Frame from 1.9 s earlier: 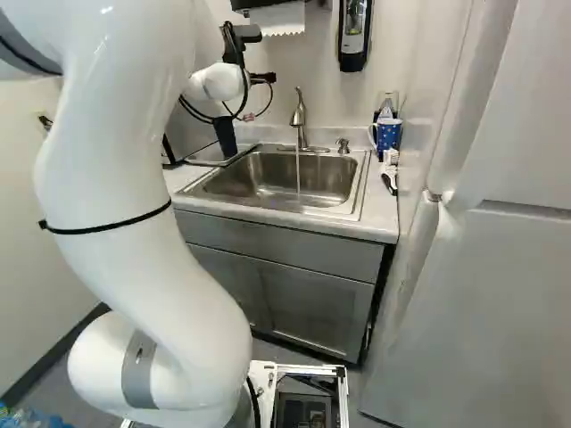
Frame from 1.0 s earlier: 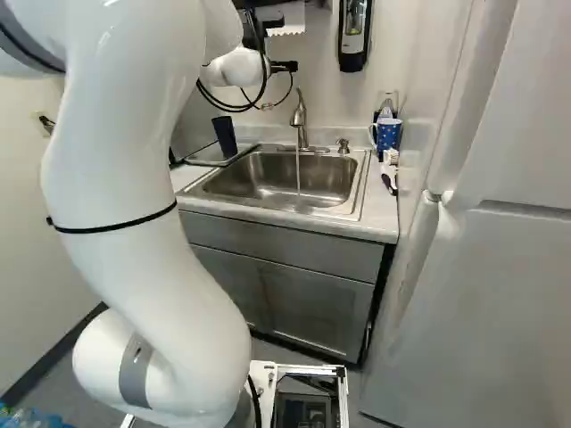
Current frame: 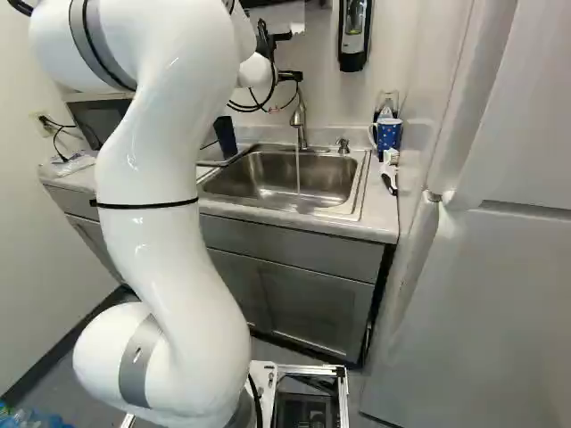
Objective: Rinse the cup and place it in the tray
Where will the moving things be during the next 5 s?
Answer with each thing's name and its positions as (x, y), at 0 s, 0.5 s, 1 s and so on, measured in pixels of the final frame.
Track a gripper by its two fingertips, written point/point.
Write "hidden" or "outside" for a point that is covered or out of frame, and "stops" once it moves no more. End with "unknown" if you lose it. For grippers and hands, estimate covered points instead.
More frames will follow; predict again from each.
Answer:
black robot gripper: (265, 77)/(301, 78) (265, 79)/(301, 80) (264, 80)/(300, 81) (263, 84)/(301, 85) (263, 87)/(301, 88) (262, 90)/(302, 92) (262, 97)/(304, 98) (260, 116)/(304, 117) (258, 135)/(303, 136) (258, 148)/(302, 150) (259, 152)/(302, 152)

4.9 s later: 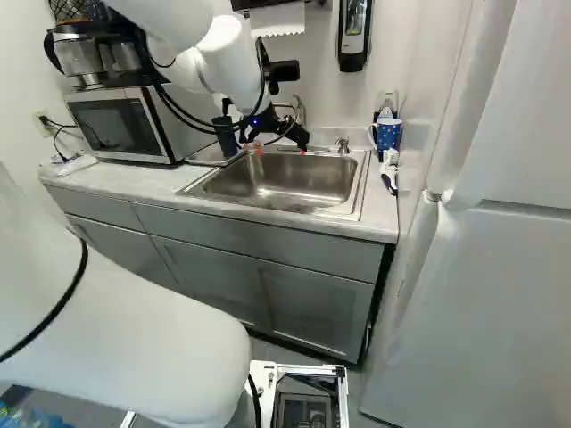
metal faucet lever: (299, 102) (299, 102) (300, 101) (306, 99) (313, 97) (318, 96) (323, 94) (328, 93) stops

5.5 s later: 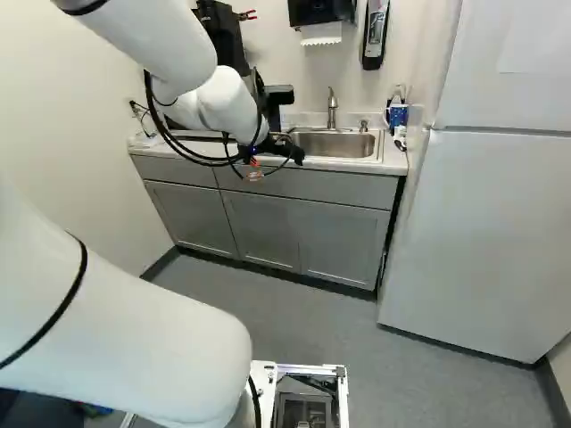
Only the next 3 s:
black robot gripper: (254, 164)/(299, 163) (251, 175)/(295, 174) (247, 185)/(292, 185) (244, 195)/(288, 195) (239, 202)/(285, 203) (237, 205)/(284, 207) (237, 207)/(284, 209)

